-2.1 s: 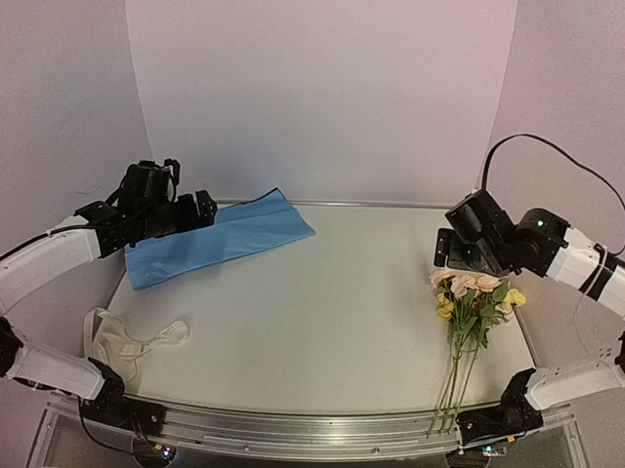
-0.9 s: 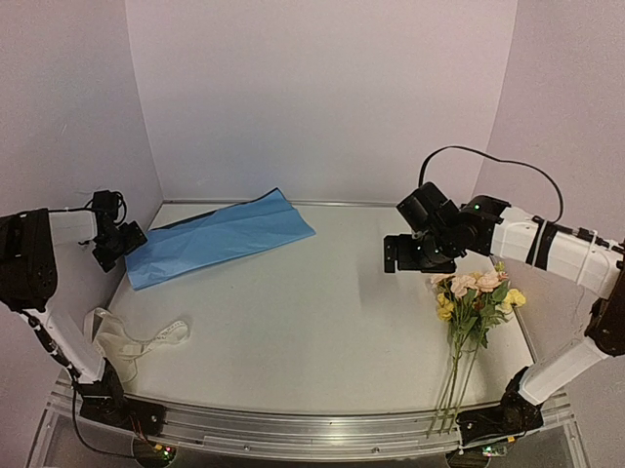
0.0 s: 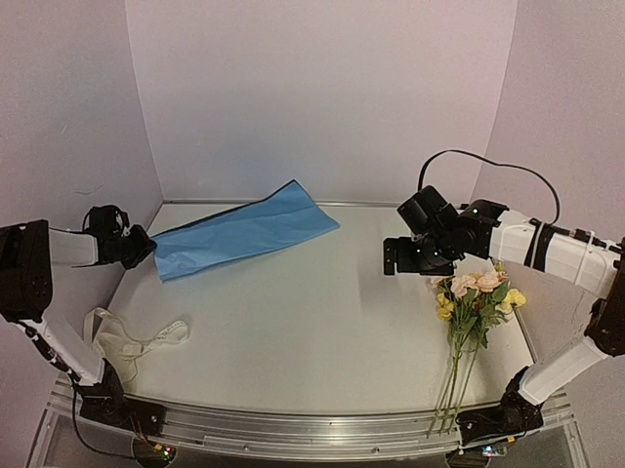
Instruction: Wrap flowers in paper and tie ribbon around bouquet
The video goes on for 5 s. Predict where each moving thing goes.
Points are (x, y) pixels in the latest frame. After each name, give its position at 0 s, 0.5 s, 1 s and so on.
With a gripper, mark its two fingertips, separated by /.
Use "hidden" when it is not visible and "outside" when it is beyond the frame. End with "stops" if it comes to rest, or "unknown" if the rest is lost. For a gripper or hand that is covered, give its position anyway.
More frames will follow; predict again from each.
two-tone blue wrapping paper: (247, 231) (307, 249) (355, 289) (356, 299) (354, 308) (334, 299) (290, 257) (260, 253) (250, 252) (250, 267) (255, 289)
left gripper: (155, 248)/(156, 244) (238, 236)/(239, 232) (302, 297)/(304, 292) (317, 316)/(319, 310) (326, 330)/(329, 324) (285, 315)/(295, 301) (225, 261)/(240, 242) (231, 258)/(234, 228) (241, 248)/(237, 233) (277, 238)/(274, 229) (321, 228)/(323, 222)
right gripper: (385, 274)/(420, 275) (378, 271)/(411, 278) (357, 254)/(394, 273) (365, 276)/(393, 289) (372, 294)/(391, 302) (372, 284)/(377, 289) (327, 250)/(331, 255) (299, 241)/(302, 246) (293, 237)/(297, 242) (319, 236)/(335, 245) (356, 237)/(388, 250)

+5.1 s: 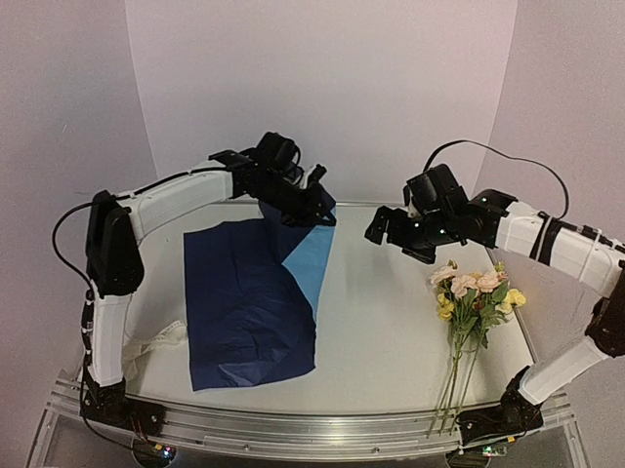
two-tone blue wrapping paper: (256, 294) (275, 298) (282, 299) (287, 300) (287, 300) (289, 294) (294, 283) (311, 271) (316, 275) (321, 279) (321, 279)
left gripper: (333, 225)/(336, 220) (336, 269)/(345, 263) (253, 285)/(276, 271) (186, 306)/(220, 284) (181, 343)/(210, 318) (185, 330)/(203, 314) (195, 290)/(198, 286) (212, 255)/(215, 252) (204, 239)/(220, 233) (202, 226)/(231, 219) (289, 257)/(318, 252)
right gripper: (366, 237)/(402, 252) (390, 251)/(429, 266) (384, 276)/(421, 287) (379, 299)/(414, 306) (379, 309)/(413, 318) (385, 320)/(407, 328) (394, 332)/(398, 337) (380, 346)/(384, 352) (373, 328)/(393, 337) (371, 313)/(407, 325) (434, 329)/(468, 340)

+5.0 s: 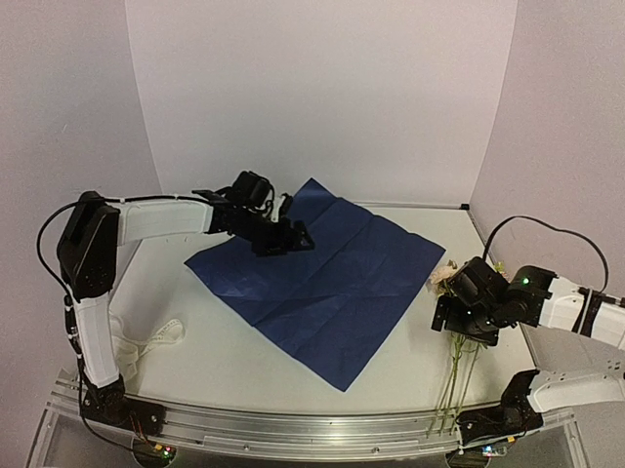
two-tone blue wrapping paper: (321, 279) (321, 280) (316, 285) (309, 295) (307, 301) (304, 307) (295, 317) stops
pink and yellow flower bunch: (469, 324) (469, 324) (468, 323) (466, 323) (465, 314) (455, 270) (400, 231) (363, 229) (336, 233) (309, 237) (306, 240)
left gripper: (285, 254)/(314, 248) (318, 289)/(346, 289) (307, 300)/(334, 302) (297, 310)/(325, 312) (296, 317)/(324, 319) (288, 324)/(317, 327) (272, 327)/(302, 331) (255, 318)/(285, 318) (239, 314)/(268, 311) (223, 310)/(251, 303) (215, 317)/(244, 309)
right gripper: (433, 329)/(466, 339) (445, 334)/(479, 345) (439, 341)/(468, 351) (440, 345)/(459, 354) (446, 338)/(457, 345) (443, 297)/(455, 304) (390, 256)/(401, 261) (354, 253)/(364, 257) (327, 254)/(337, 258) (300, 255)/(310, 259) (302, 263)/(317, 269)

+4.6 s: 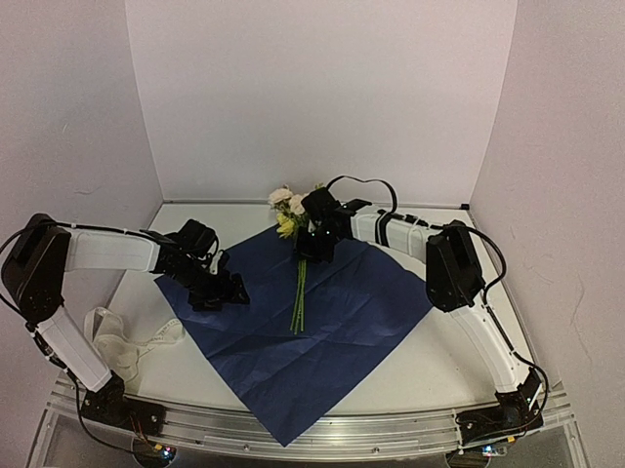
two-tone blue wrapping paper: (295, 317) (295, 317) (295, 317) (295, 317) (295, 317) (299, 316) (304, 313) (304, 311) (303, 307) (303, 296) (303, 285)
left gripper: (221, 309)/(249, 302) (214, 319)/(243, 310) (207, 328)/(237, 319) (202, 339)/(233, 328) (207, 372)/(236, 359) (223, 377)/(240, 368) (240, 371)/(243, 367) (241, 369)/(244, 364) (239, 366)/(245, 358) (240, 350)/(248, 341) (250, 332)/(255, 326)
right gripper: (297, 255)/(307, 259) (303, 265)/(320, 271) (310, 275)/(333, 282) (317, 287)/(346, 296) (335, 338)/(366, 348) (343, 358)/(374, 373) (345, 367)/(374, 387) (328, 374)/(344, 387) (314, 374)/(321, 381) (308, 345)/(313, 353) (306, 299)/(315, 310)

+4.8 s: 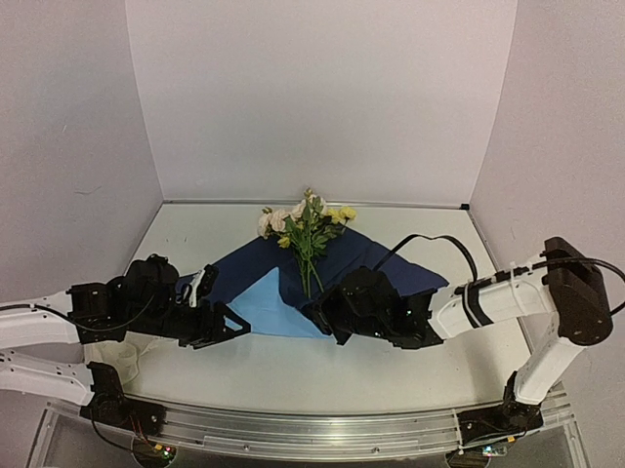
left gripper: (246, 332)/(251, 327) (255, 331)/(261, 326) (261, 330)/(268, 325) (248, 326)/(254, 322) (235, 323)/(241, 319) (247, 316)/(254, 312) (269, 308)/(277, 304) (291, 299)/(300, 295) (326, 285)/(334, 281) (335, 300)/(344, 296) (336, 299)/(345, 296)
right gripper: (302, 309)/(308, 316) (313, 283)/(327, 301) (323, 261)/(345, 287) (326, 259)/(351, 277) (330, 257)/(358, 266) (341, 274)/(367, 283) (355, 297)/(379, 311) (368, 321)/(390, 338) (372, 316)/(381, 330) (372, 313)/(376, 328) (380, 311)/(381, 325)

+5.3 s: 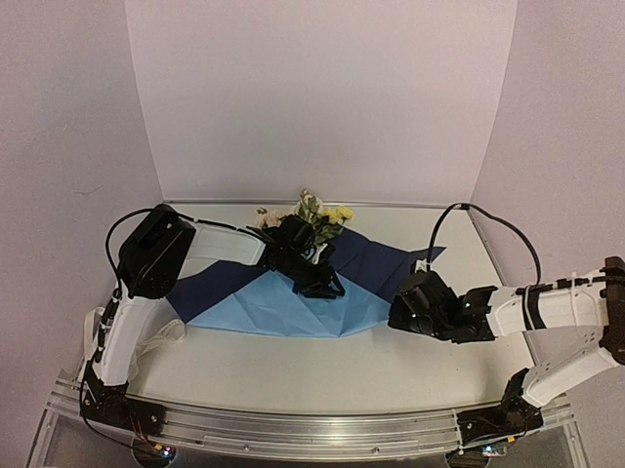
two-tone blue wrapping paper: (301, 285) (296, 287) (298, 289) (302, 291) (305, 291) (305, 291) (296, 289) (283, 287) (273, 287) stops
left gripper: (336, 297)/(345, 293) (323, 295)/(332, 291) (285, 303)/(294, 299) (262, 309)/(270, 305) (263, 311)/(270, 306) (264, 310)/(272, 305) (265, 312)/(272, 308) (267, 314)/(275, 309) (270, 306)/(278, 301) (270, 273)/(278, 266) (275, 263)/(282, 255)
right gripper: (391, 312)/(389, 326) (377, 314)/(377, 329) (335, 300)/(339, 324) (334, 300)/(338, 324) (377, 321)/(388, 340) (386, 324)/(396, 338) (373, 308)/(374, 317) (340, 304)/(341, 314) (308, 311)/(311, 322) (302, 313)/(306, 325) (300, 314)/(304, 326)

